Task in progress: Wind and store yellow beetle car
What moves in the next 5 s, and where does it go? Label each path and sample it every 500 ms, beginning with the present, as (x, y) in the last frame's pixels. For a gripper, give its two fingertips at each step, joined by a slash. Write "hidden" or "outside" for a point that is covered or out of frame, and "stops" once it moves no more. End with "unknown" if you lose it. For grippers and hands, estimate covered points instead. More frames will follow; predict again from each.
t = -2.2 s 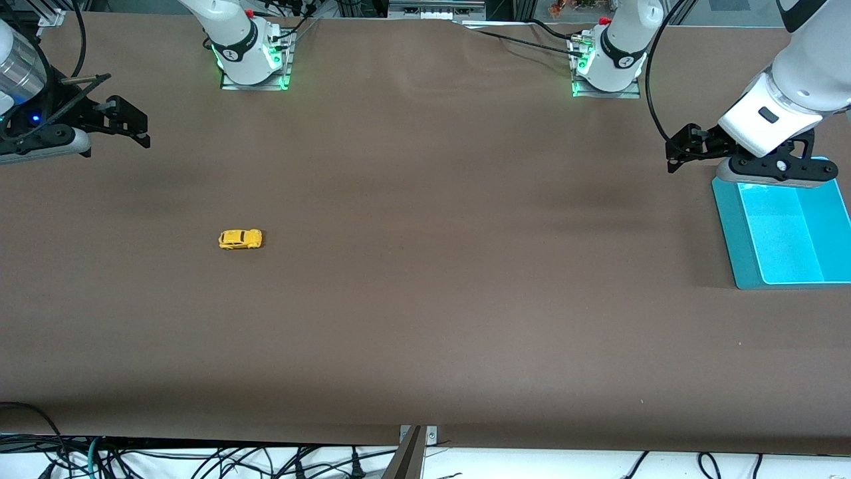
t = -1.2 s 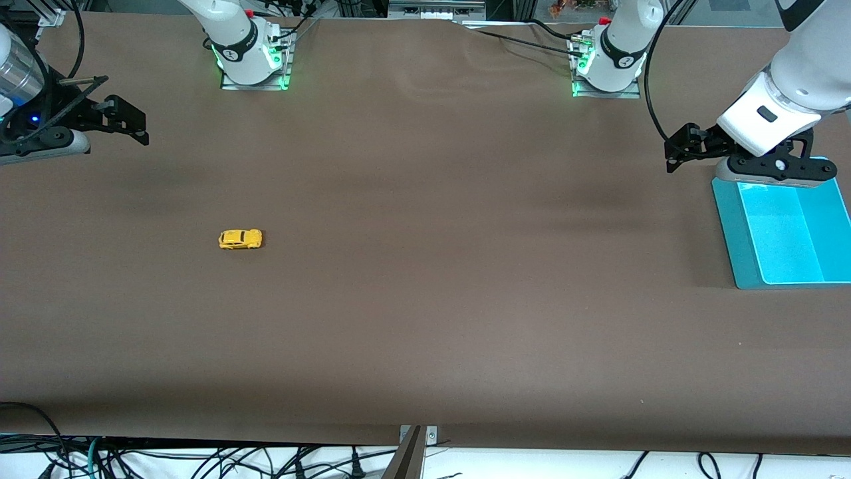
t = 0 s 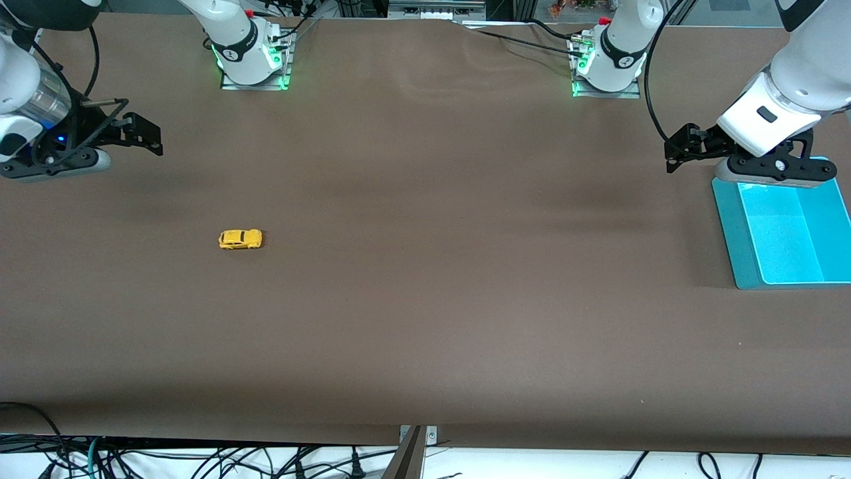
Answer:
yellow beetle toy car: (241, 239) (241, 239) (241, 239) (241, 239) (241, 239) (241, 239) (246, 239) (254, 237) (258, 236) (261, 236) (226, 237)
robot's right gripper: (108, 158)/(158, 151) (129, 175)/(175, 168) (164, 200)/(204, 186) (194, 210)/(224, 187) (215, 233)/(230, 201) (229, 246)/(236, 213) (234, 247)/(239, 218) (248, 243)/(250, 229) (258, 242)/(261, 228) (254, 242)/(256, 228) (220, 243)/(222, 229)

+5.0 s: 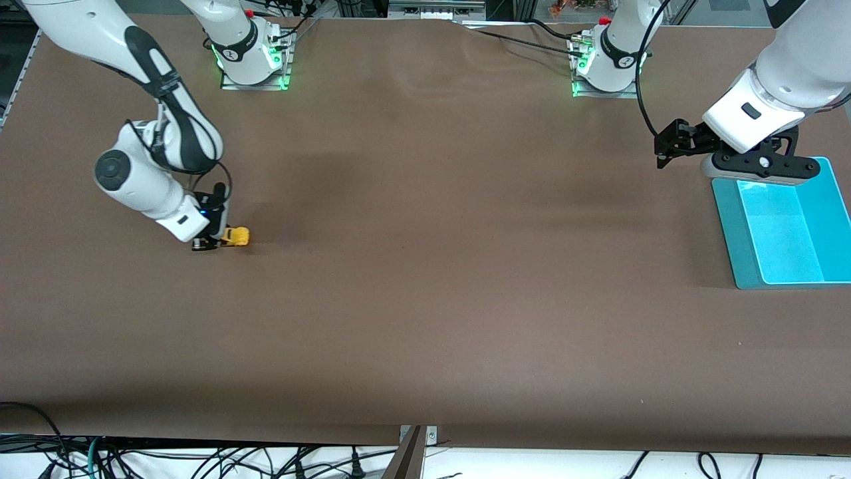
yellow beetle toy car: (229, 237) (183, 234) (172, 231) (202, 230) (331, 232) (530, 232) (681, 228) (691, 225) stops
robot's left gripper: (662, 163)/(716, 168) (662, 163)/(716, 168) (665, 163)/(719, 168) (660, 162)/(714, 168) (647, 159)/(701, 166) (650, 159)/(704, 166) (639, 148)/(690, 158) (641, 142)/(687, 164) (661, 144)/(697, 177) (680, 164)/(701, 202) (702, 197)/(711, 234)
robot's right gripper: (222, 243)/(224, 229) (171, 239)/(174, 225) (163, 237)/(166, 223) (166, 243)/(171, 215) (153, 260)/(159, 224) (114, 252)/(133, 213) (90, 222)/(129, 190) (82, 197)/(130, 180) (78, 173)/(129, 165) stops

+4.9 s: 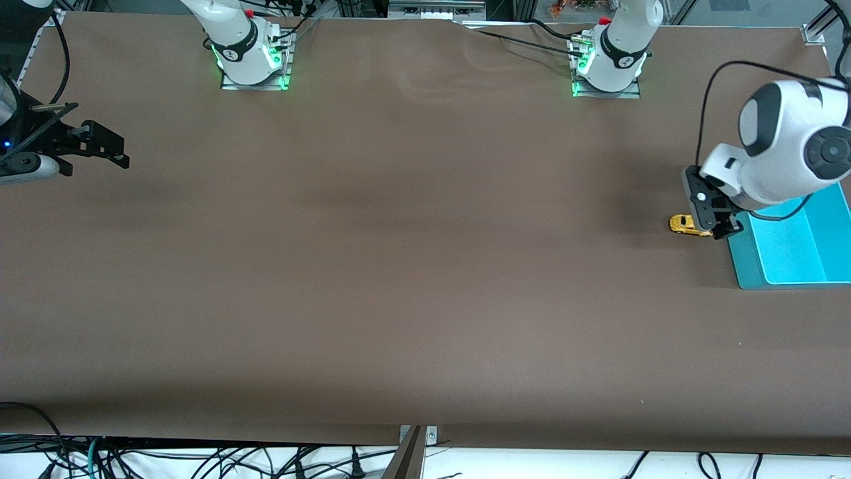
yellow beetle toy car: (691, 225) (691, 225) (691, 225) (691, 225) (687, 225) (694, 211) (778, 199) (780, 212) (774, 226) stops
robot's left gripper: (696, 189)/(707, 227) (698, 208)/(701, 242) (690, 210)/(693, 243) (697, 212)/(700, 243) (688, 217)/(688, 234) (694, 202)/(693, 222) (783, 189)/(784, 208) (783, 212)/(785, 237) (810, 201)/(816, 242) (753, 196)/(770, 239) (678, 169)/(713, 207)

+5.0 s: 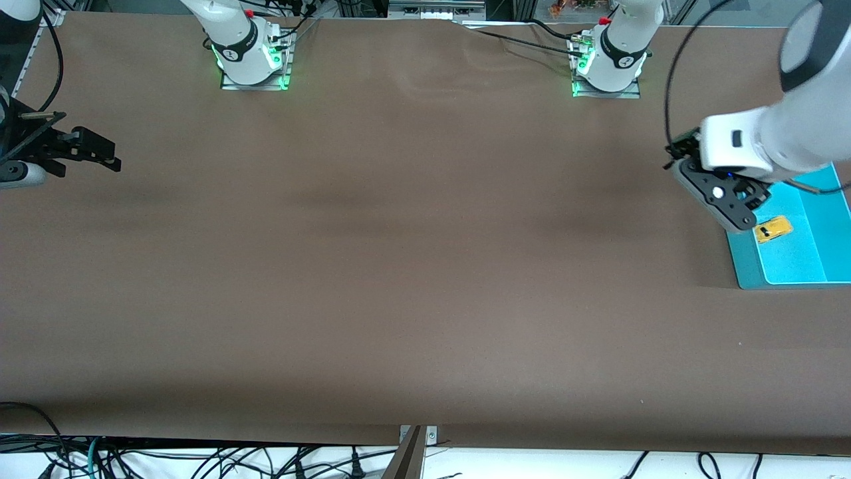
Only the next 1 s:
robot's left gripper: (672, 166)/(709, 203) (695, 177)/(749, 188) (700, 163)/(754, 170)

